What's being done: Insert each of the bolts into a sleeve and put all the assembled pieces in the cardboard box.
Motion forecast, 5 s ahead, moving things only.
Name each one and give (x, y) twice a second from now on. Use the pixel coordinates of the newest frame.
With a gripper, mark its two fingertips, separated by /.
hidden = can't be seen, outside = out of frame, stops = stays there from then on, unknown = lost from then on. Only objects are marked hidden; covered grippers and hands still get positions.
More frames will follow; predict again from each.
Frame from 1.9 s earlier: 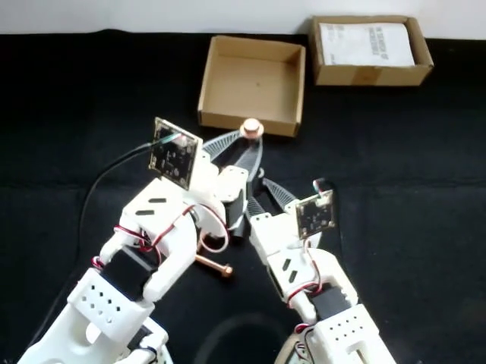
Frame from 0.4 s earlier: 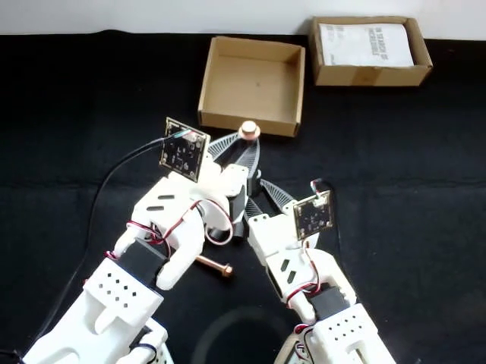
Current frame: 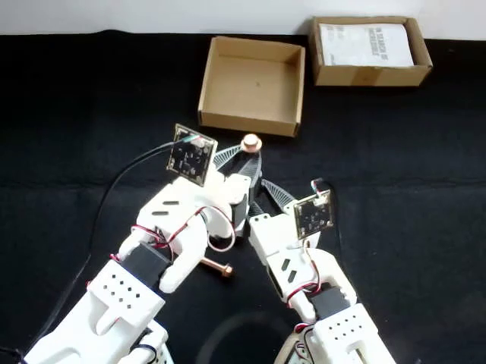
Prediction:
copper bolt: (251, 152) (248, 158) (257, 171) (262, 188) (266, 185) (266, 185) (271, 168) (280, 131) (289, 86) (296, 65) (292, 87)
black sleeve: (254, 182) (254, 182) (257, 183) (261, 189) (265, 184) (265, 184) (271, 168) (280, 131) (289, 85) (296, 62) hidden
left gripper: (242, 147)/(259, 152) (239, 152)/(256, 156) (248, 162)/(264, 171) (258, 196)/(273, 202) (254, 213)/(262, 218) (171, 160)/(178, 160) (138, 170)/(144, 171) (141, 190)/(147, 191) (143, 203)/(150, 205) stops
right gripper: (246, 184)/(262, 180) (245, 185)/(260, 180) (248, 184)/(265, 179) (248, 184)/(270, 180) (253, 180)/(275, 177) (253, 180)/(275, 177) (257, 165)/(280, 163) (266, 131)/(289, 129) (277, 90)/(296, 86) (284, 68)/(304, 65) (280, 93)/(300, 89)

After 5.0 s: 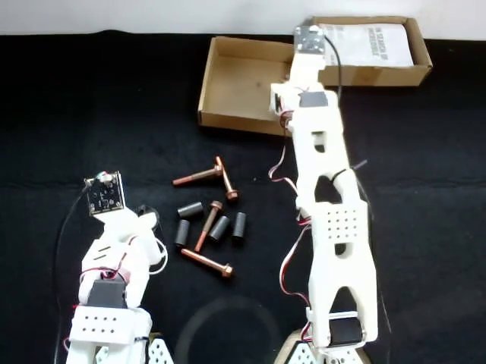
copper bolt: (292, 87) hidden hidden hidden hidden hidden hidden (299, 102) stops
shallow open cardboard box: (252, 86) (257, 89) (262, 92) (267, 96) stops
right gripper: (280, 93)/(300, 89) (277, 84)/(299, 81) (275, 75)/(299, 72) (272, 67)/(298, 63) (265, 57)/(287, 55) (258, 130)/(280, 126) (248, 200)/(270, 195) (237, 227)/(258, 221) (232, 231)/(253, 225) (227, 234)/(248, 230) (223, 231)/(246, 226)

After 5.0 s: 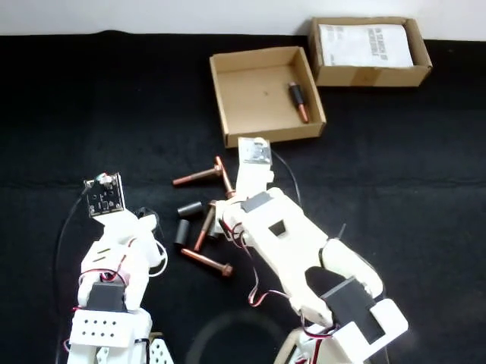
black sleeve: hidden hidden (224, 157) (293, 124) (384, 146) (384, 184) (371, 202) (370, 208) (375, 199) stops
left gripper: (142, 209)/(149, 210) (141, 209)/(148, 210) (141, 209)/(147, 210) (146, 214)/(153, 216) (158, 242)/(165, 245) (156, 252)/(163, 255) (179, 236)/(184, 245) (199, 239)/(199, 258) (207, 246)/(202, 264) (209, 243)/(204, 262) (210, 240)/(205, 261)
right gripper: (223, 231)/(246, 226) (231, 226)/(246, 224) (216, 173)/(235, 170) (281, 123)/(302, 129) (371, 139)/(391, 153) (372, 176)/(391, 191) (360, 194)/(379, 207) (359, 200)/(378, 214) (364, 192)/(383, 205) stops

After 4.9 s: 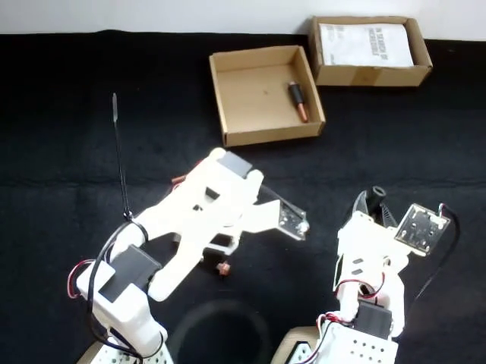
copper bolt: (205, 260) (205, 260) (205, 260) (205, 262) (205, 264) hidden hidden (238, 133) (255, 130) (284, 125) (298, 124)
black sleeve: (375, 199) (374, 199) (374, 199) (374, 199) (374, 199) (362, 197) (330, 193) (299, 188) (287, 186) (287, 184) (283, 184)
left gripper: (210, 240)/(205, 261) (210, 242)/(204, 263) (213, 253)/(207, 272) (214, 259)/(209, 273) (221, 253)/(218, 263) (230, 224)/(232, 233) (230, 184)/(238, 190) (229, 143)/(244, 148) (247, 124)/(263, 129) (276, 120)/(292, 126) (290, 119)/(306, 127)
right gripper: (364, 191)/(383, 204) (364, 191)/(383, 204) (364, 191)/(383, 204) (364, 191)/(383, 204) (364, 191)/(383, 204) (352, 190)/(370, 202) (320, 188)/(339, 196) (288, 185)/(307, 190) (275, 183)/(294, 187) (274, 181)/(294, 185) (269, 180)/(289, 183)

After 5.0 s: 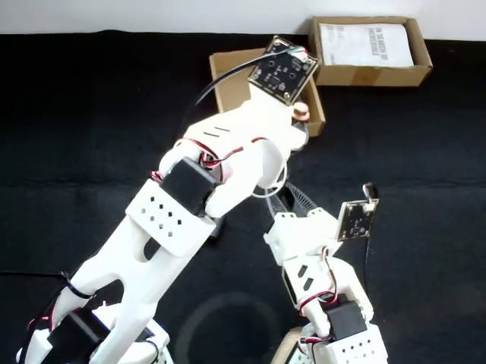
copper bolt: (298, 124) (301, 138) (304, 143) (295, 164) (291, 177) (293, 178) (292, 165) (290, 133) (286, 99) (285, 68) hidden
black sleeve: (283, 184) (283, 184) (290, 182) (290, 181) (291, 179) (293, 177) (292, 165) (290, 133) (286, 98) (285, 66) hidden
left gripper: (290, 119)/(306, 127) (295, 133)/(310, 141) (297, 137)/(312, 145) (289, 161)/(304, 169) (286, 180)/(299, 187) (222, 154)/(230, 158) (147, 134)/(154, 136) (124, 158)/(132, 161) (107, 181)/(115, 183) (110, 190)/(117, 191) (110, 190)/(118, 191)
right gripper: (269, 180)/(289, 183) (270, 181)/(291, 184) (279, 179)/(298, 183) (279, 179)/(299, 182) (280, 177)/(301, 180) (282, 175)/(302, 178) (280, 163)/(301, 166) (277, 134)/(299, 136) (273, 102)/(294, 103) (272, 72)/(293, 71) (274, 82)/(296, 80)

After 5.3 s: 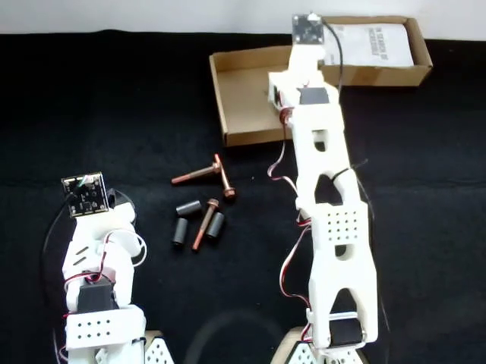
copper bolt: hidden (257, 119) (251, 127) stops
black sleeve: hidden (255, 118) (248, 127) stops
black sleeve: (216, 225) (216, 225) (216, 225) (216, 225) (216, 225) (216, 225) (216, 225) (216, 225) (207, 228) (199, 236) (195, 238)
black sleeve: (188, 209) (188, 209) (188, 209) (188, 209) (188, 209) (188, 209) (188, 209) (188, 209) (183, 205) (178, 204) (177, 204)
black sleeve: (180, 231) (180, 231) (180, 231) (180, 231) (180, 231) (180, 231) (180, 231) (180, 231) (179, 231) (173, 230) (169, 230)
copper bolt: (205, 224) (205, 224) (205, 224) (205, 224) (205, 224) (205, 224) (205, 224) (205, 224) (196, 221) (189, 220) (188, 220)
left gripper: (111, 190)/(118, 191) (112, 190)/(120, 191) (112, 190)/(120, 191) (114, 193)/(122, 194) (122, 213)/(130, 215) (132, 237)/(141, 240) (121, 235)/(136, 241) (121, 231)/(143, 240) (123, 234)/(146, 245) (124, 230)/(146, 240) (125, 224)/(148, 234)
right gripper: (273, 91)/(295, 89) (264, 68)/(291, 64) (259, 58)/(283, 55) (254, 57)/(271, 58) (262, 129)/(279, 129) (273, 219)/(292, 215) (252, 227)/(272, 222) (225, 227)/(245, 222) (209, 221)/(227, 217) (196, 222)/(214, 218) (186, 228)/(206, 223)

